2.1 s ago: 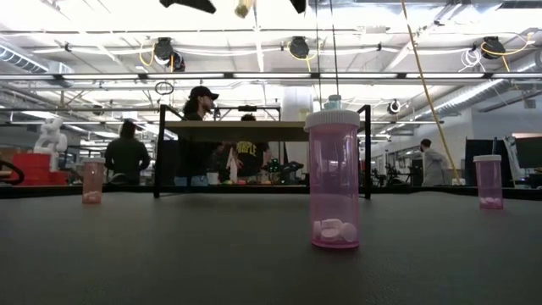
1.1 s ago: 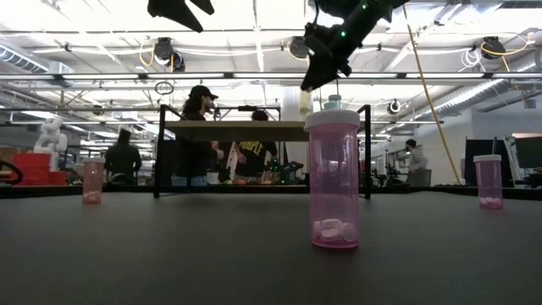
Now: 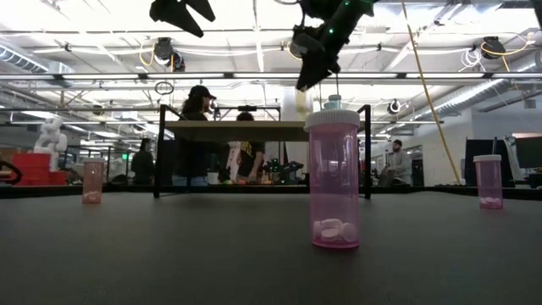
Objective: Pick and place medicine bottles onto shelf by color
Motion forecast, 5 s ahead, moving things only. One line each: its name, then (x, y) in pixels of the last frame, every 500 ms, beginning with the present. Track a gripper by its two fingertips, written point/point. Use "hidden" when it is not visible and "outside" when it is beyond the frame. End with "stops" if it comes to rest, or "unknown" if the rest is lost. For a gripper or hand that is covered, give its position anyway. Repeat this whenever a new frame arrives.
yellow pill bottle: (302, 102) (305, 113) stops
left gripper: (202, 36)/(213, 20) (202, 36)/(213, 20) (202, 36)/(213, 20) (202, 36)/(213, 20) (202, 36)/(213, 20) (202, 35)/(213, 19) (206, 32)/(214, 12) outside outside (139, 13)/(144, 0) (91, 22)/(93, 0)
right gripper: (297, 88)/(304, 91) (299, 103)/(306, 105) (301, 103)/(308, 106) (303, 105)/(311, 107) (303, 93)/(315, 96) (308, 53)/(318, 61) (309, 15)/(317, 26) outside outside outside outside

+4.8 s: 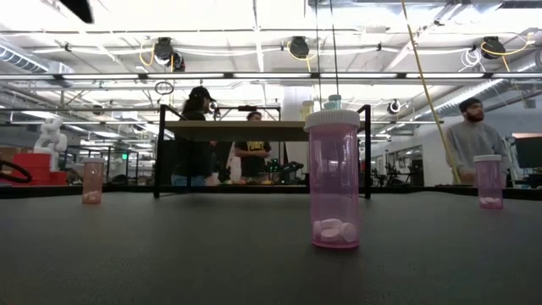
right gripper: outside outside outside (12, 31)/(17, 13) (34, 47)/(33, 15) (114, 29)/(106, 2) (150, 34)/(138, 2) (156, 30)/(147, 0) (156, 22)/(150, 0) (158, 17)/(152, 0) (160, 14)/(154, 0)

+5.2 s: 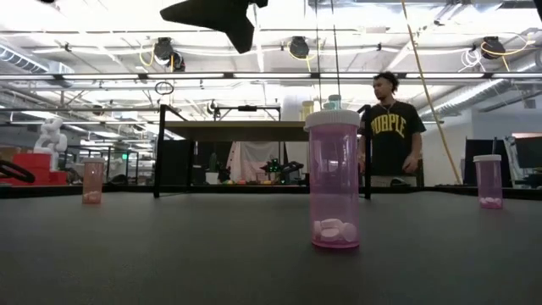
yellow pill bottle: hidden hidden hidden hidden hidden hidden (7, 202) (71, 110) (148, 25) (184, 2) (188, 0)
left gripper: outside outside outside outside outside (0, 208)/(0, 203) (0, 205)/(0, 202) (74, 118)/(61, 117) (151, 36)/(126, 40) (180, 6)/(152, 17) (182, 0)/(156, 15)
right gripper: (161, 14)/(154, 0) (166, 39)/(157, 0) (165, 34)/(157, 0) (168, 41)/(159, 2) (171, 47)/(162, 3) (173, 50)/(157, 5) (175, 39)/(155, 0) outside outside outside outside

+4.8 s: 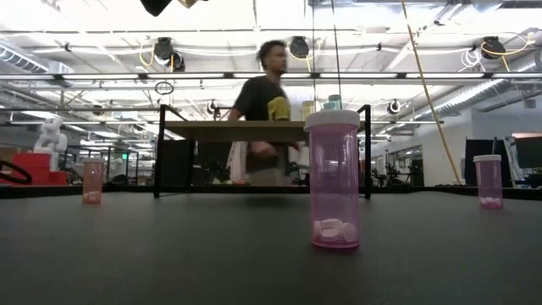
yellow pill bottle: (188, 0) (187, 0) hidden hidden hidden hidden (268, 35) (306, 98) (308, 102) (309, 105) (311, 108)
left gripper: (182, 0)/(156, 15) (181, 0)/(156, 15) outside outside outside outside (215, 29)/(229, 3) (215, 42)/(231, 12) (214, 44)/(229, 15) (212, 46)/(227, 18) (211, 47)/(225, 20)
right gripper: outside outside outside outside outside outside (266, 24)/(272, 25) (299, 84)/(306, 88) (300, 88)/(309, 91) (302, 92)/(312, 94) (303, 96)/(315, 97)

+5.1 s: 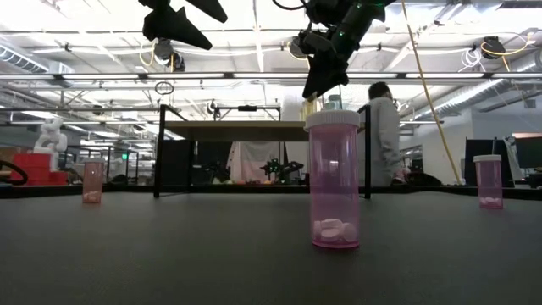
blue pill bottle: (335, 109) (335, 109) (335, 109) (340, 109) (346, 109) (352, 108) (350, 109) stops
left gripper: (211, 47)/(225, 20) (211, 47)/(225, 20) (211, 47)/(225, 20) (210, 48)/(224, 21) (210, 49)/(224, 23) (209, 50)/(223, 24) (208, 51)/(221, 26) (207, 53)/(219, 28) (207, 53)/(218, 29) stops
right gripper: (303, 96)/(315, 97) (303, 97)/(317, 97) (304, 97)/(318, 97) (312, 82)/(323, 85) (320, 68)/(328, 73) (328, 53)/(333, 60) (337, 70)/(342, 76) (346, 86)/(351, 91) (341, 92)/(352, 97) (343, 94)/(354, 97) (340, 91)/(347, 96)

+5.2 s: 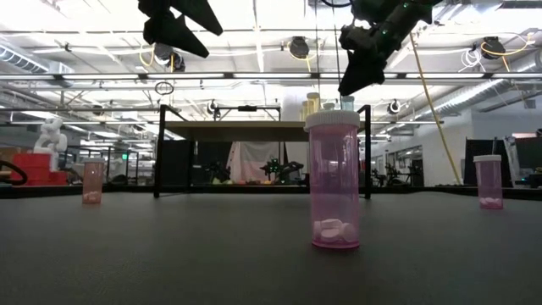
left gripper: (207, 56)/(221, 34) (207, 56)/(221, 34) (208, 60)/(222, 38) (208, 62)/(221, 41) (209, 66)/(222, 47) (210, 67)/(221, 49) (221, 65)/(236, 44) (237, 62)/(255, 41) (234, 70)/(250, 54) (232, 75)/(246, 64) (233, 75)/(247, 64)
right gripper: (339, 90)/(345, 96) (340, 88)/(346, 95) (340, 96)/(352, 100) (337, 97)/(349, 98) (329, 94)/(339, 95) (331, 88)/(336, 91) (339, 81)/(343, 85) (344, 91)/(349, 96) (343, 101)/(351, 105) (342, 110)/(353, 113) (343, 114)/(352, 116)

